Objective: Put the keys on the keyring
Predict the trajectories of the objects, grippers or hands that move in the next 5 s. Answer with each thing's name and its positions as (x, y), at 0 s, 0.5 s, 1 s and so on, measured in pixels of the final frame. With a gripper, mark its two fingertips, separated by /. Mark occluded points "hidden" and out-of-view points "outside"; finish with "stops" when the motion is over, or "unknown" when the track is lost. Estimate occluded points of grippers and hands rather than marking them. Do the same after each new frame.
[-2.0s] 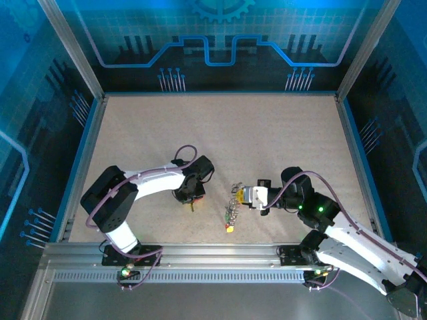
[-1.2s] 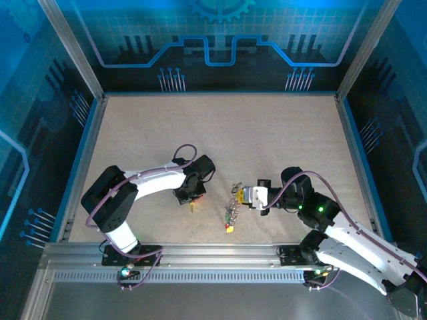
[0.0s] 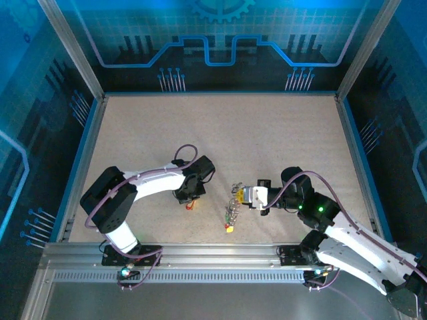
large metal keyring with small rings and tags: (233, 206) (233, 206) (234, 204) (232, 206) (227, 208) (226, 212) (225, 211) (225, 210) (228, 209) (230, 207) (232, 205)
brass key with red tag: (191, 205) (196, 201) (209, 177) (214, 191) (220, 198) (221, 200) (222, 201) (222, 202) (223, 202) (225, 202) (228, 202)
robot's left gripper: (191, 198)/(192, 197) (198, 195)/(198, 194) (209, 173)/(209, 173) (216, 186)/(216, 186) (222, 197)/(222, 197) (223, 198)/(223, 198) (224, 200)/(224, 200) (223, 200)/(223, 201) (223, 200)/(223, 200) (224, 199)/(224, 199) (226, 197)/(225, 199)
robot's right gripper: (237, 195)/(237, 195) (237, 194)/(237, 194) (238, 193)/(238, 193) (236, 195)/(236, 195) (230, 197)/(230, 197) (228, 200)/(228, 200) (228, 201)/(228, 201) (228, 200)/(228, 200) (229, 197)/(229, 197) (230, 193)/(230, 193) (232, 192)/(232, 192)

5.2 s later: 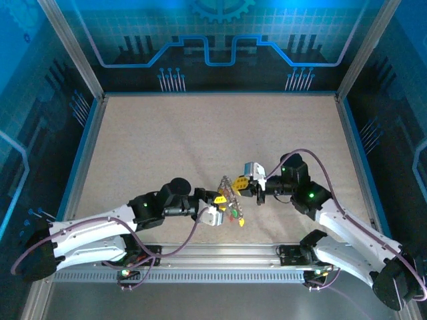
large metal keyring with small rings and tags: (231, 198) (230, 199) (228, 199) (228, 198) (226, 200) (223, 201) (221, 202) stops
brass key with red tag: (225, 203) (227, 197) (227, 192) (222, 195) (222, 194) (221, 193) stops
robot's left gripper: (226, 201)/(225, 207) (214, 181)/(217, 197) (219, 177)/(222, 189) (222, 184)/(223, 193) (223, 184)/(225, 191) (224, 190)/(224, 190) (217, 186)/(217, 187) (217, 190)/(217, 190) (218, 191)/(218, 192) (217, 191)/(217, 191) (216, 187)/(216, 195)
robot's right gripper: (233, 186)/(233, 185) (234, 184)/(234, 184) (231, 188)/(231, 188) (230, 186)/(230, 186) (228, 188)/(228, 187) (227, 189)/(227, 189) (228, 193)/(228, 186) (224, 196)/(224, 189) (222, 190)/(222, 190) stops

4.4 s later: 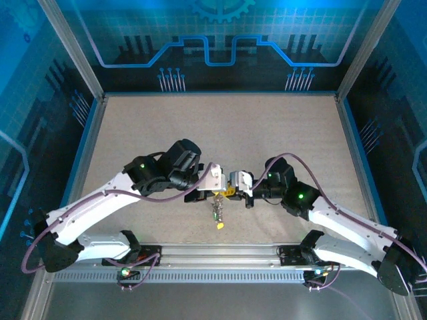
robot's left gripper: (218, 191)/(218, 191) (215, 188)/(215, 196) (220, 186)/(220, 189) (219, 188)/(219, 188) (213, 186)/(213, 186) (214, 188)/(214, 188) (209, 184)/(210, 192) (215, 180)/(216, 192) (218, 186)/(219, 191) (219, 190)/(219, 190) (216, 191)/(216, 192)

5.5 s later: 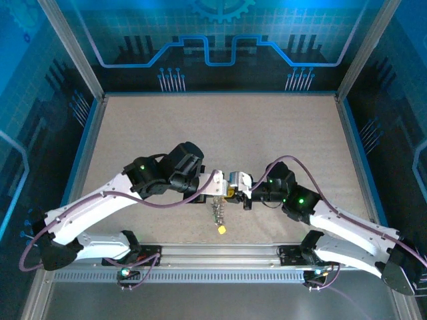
robot's left gripper: (216, 191)/(216, 191) (213, 187)/(213, 192) (217, 190)/(217, 190) (218, 189)/(218, 192) (215, 184)/(216, 192) (218, 186)/(218, 192) (217, 191)/(217, 191) (212, 195)/(212, 196) stops

